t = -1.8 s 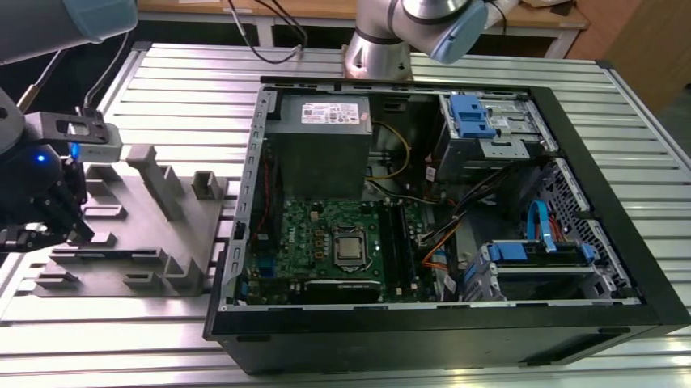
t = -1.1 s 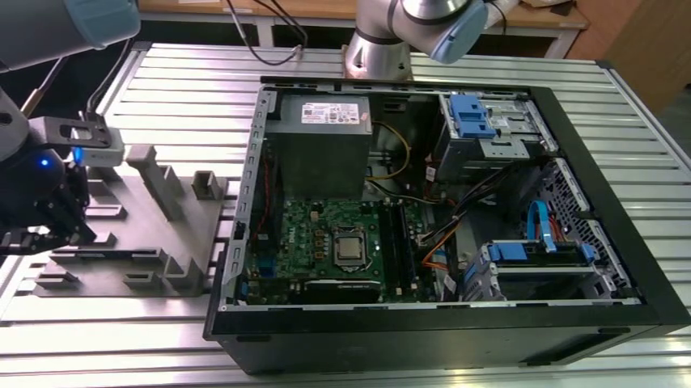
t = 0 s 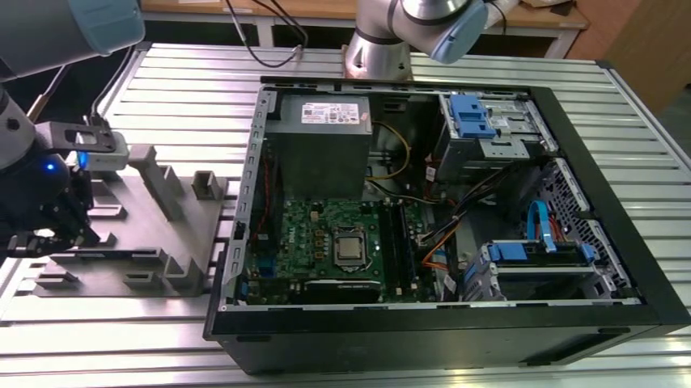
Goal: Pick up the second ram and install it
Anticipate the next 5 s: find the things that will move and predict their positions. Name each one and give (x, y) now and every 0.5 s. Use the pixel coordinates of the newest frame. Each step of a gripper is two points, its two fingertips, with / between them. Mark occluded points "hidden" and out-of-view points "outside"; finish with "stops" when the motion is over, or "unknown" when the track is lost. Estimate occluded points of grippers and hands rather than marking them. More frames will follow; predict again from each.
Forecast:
gripper: (94, 256)/(94, 256) (96, 258)/(96, 258) (97, 259)/(97, 259) (99, 260)/(99, 260) (99, 260)/(99, 260) (100, 258)/(98, 262) (103, 252)/(96, 269) (103, 253)/(96, 269) (104, 255)/(99, 271) stops

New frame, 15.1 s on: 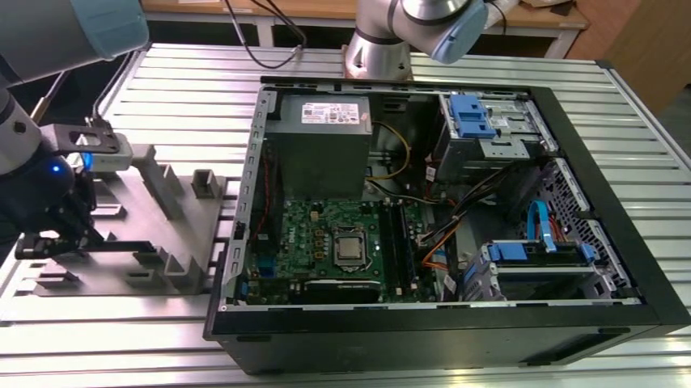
RAM stick: (102, 247) (98, 243) (95, 239) (92, 235) (89, 231) (85, 226) (80, 220) (73, 214) (67, 208) (60, 201) (53, 193)
gripper: (98, 257)/(98, 257) (93, 253)/(93, 253) (89, 249)/(89, 249) (85, 245)/(85, 245) (81, 242)/(81, 242) (76, 236)/(76, 236) (71, 232)/(71, 232) (64, 226)/(64, 226) (57, 219)/(57, 219) (51, 214)/(51, 214) (44, 207)/(44, 207)

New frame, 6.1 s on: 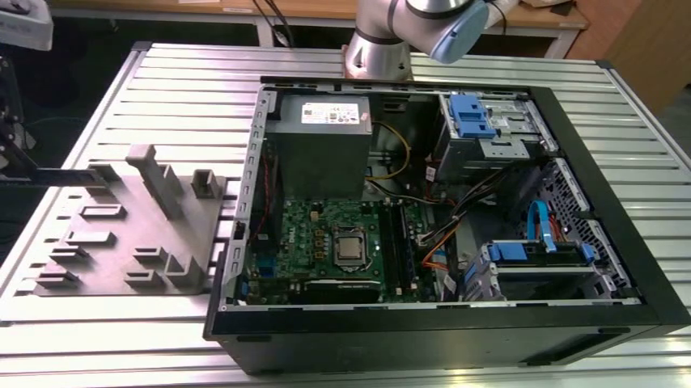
RAM stick: (39, 178) (30, 170) (22, 162) (19, 159) (18, 157) (31, 157) (48, 157) (69, 157) (90, 157) (111, 157) (132, 157)
gripper: (26, 191)/(26, 191) (17, 182)/(17, 182) (9, 174)/(9, 174) (6, 170)/(6, 170) (6, 170)/(6, 170) (17, 170)/(17, 170) (33, 170)/(33, 170) (53, 169)/(53, 169) (74, 169)/(74, 169) (97, 168)/(97, 168) (120, 168)/(120, 168)

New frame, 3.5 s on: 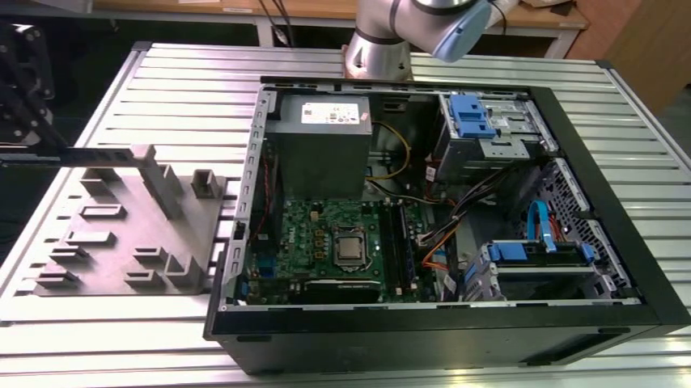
RAM stick: (69, 157) (90, 157) (111, 157) (132, 157) (153, 157) (176, 157) (198, 157) (221, 157) (244, 157) (267, 157) (289, 157)
gripper: (53, 169)/(53, 169) (74, 169)/(74, 169) (97, 168)/(97, 168) (120, 168)/(120, 168) (144, 167)/(144, 167) (167, 167)/(167, 167) (190, 166)/(190, 166) (213, 166)/(213, 166) (236, 165)/(236, 165) (260, 165)/(260, 165) (283, 164)/(283, 164)

